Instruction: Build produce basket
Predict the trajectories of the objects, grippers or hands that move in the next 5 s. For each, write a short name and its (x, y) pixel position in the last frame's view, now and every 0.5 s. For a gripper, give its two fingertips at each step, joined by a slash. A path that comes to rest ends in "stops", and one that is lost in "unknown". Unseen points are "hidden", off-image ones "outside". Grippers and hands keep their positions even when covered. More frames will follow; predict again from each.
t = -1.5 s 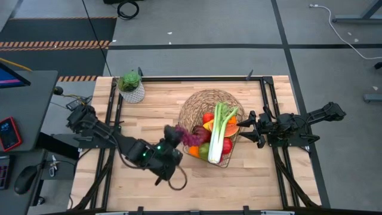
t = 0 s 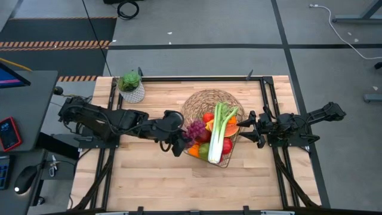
purple grape bunch: (194, 132) (198, 124) (201, 116) (204, 110) (206, 113) (205, 117) stops
robot's left gripper: (189, 134)/(192, 139) (194, 131)/(197, 137) (198, 120)/(201, 125) (200, 111)/(203, 115) (202, 113)/(204, 118) (201, 119)/(202, 126) (203, 118)/(204, 126) (201, 114)/(203, 128) (200, 115)/(199, 131) (177, 115)/(178, 130) (163, 118)/(165, 132)

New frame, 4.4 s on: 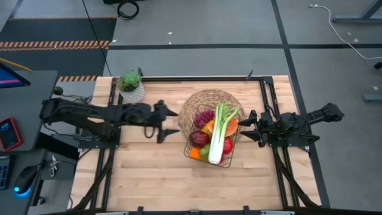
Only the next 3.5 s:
robot's left gripper: (181, 117)/(182, 132) (165, 118)/(167, 132) (154, 119)/(153, 133) (150, 129)/(146, 142) stops

